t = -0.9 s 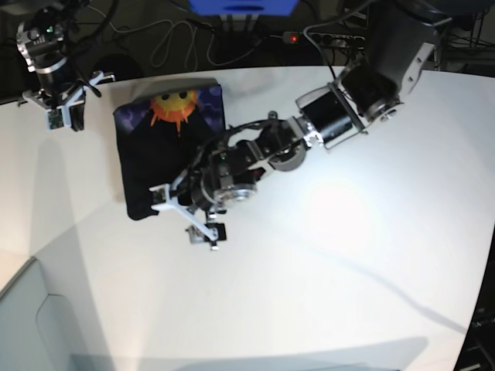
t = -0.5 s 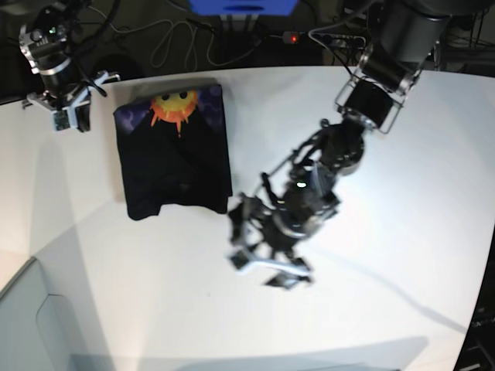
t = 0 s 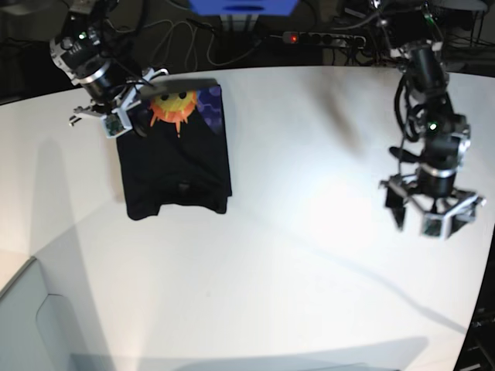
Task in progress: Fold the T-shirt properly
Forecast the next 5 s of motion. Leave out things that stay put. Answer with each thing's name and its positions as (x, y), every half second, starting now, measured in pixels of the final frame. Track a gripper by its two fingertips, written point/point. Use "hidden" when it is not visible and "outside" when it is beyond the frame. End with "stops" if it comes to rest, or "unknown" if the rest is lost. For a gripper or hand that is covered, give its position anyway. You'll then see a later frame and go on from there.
robot's left gripper: (452, 238)/(412, 234) (490, 154)/(455, 160) (488, 145)/(453, 151) (487, 140)/(452, 146) (487, 106)/(455, 114) outside/(470, 88) (493, 65)/(464, 75) (488, 33)/(460, 46) (479, 17)/(455, 32) (427, 3)/(401, 13) outside/(348, 3)
robot's right gripper: (135, 141)/(134, 142) (138, 123)/(137, 124) (112, 128)/(111, 128) (108, 142)/(107, 142) (180, 188)/(179, 189) (222, 173)/(221, 173) (212, 189)/(211, 190) (191, 230)/(190, 231) (127, 183)/(126, 183) (84, 80)/(83, 80) (108, 36)/(107, 36)

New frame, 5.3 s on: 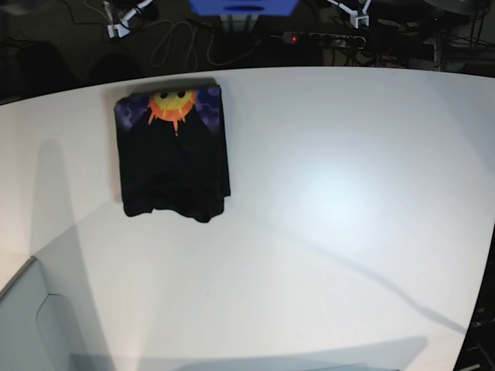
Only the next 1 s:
robot's left gripper: outside (332, 6)/(305, 6) (329, 9)/(301, 8)
robot's right gripper: (146, 20)/(146, 20) (141, 20)/(140, 20) (148, 9)/(147, 9)

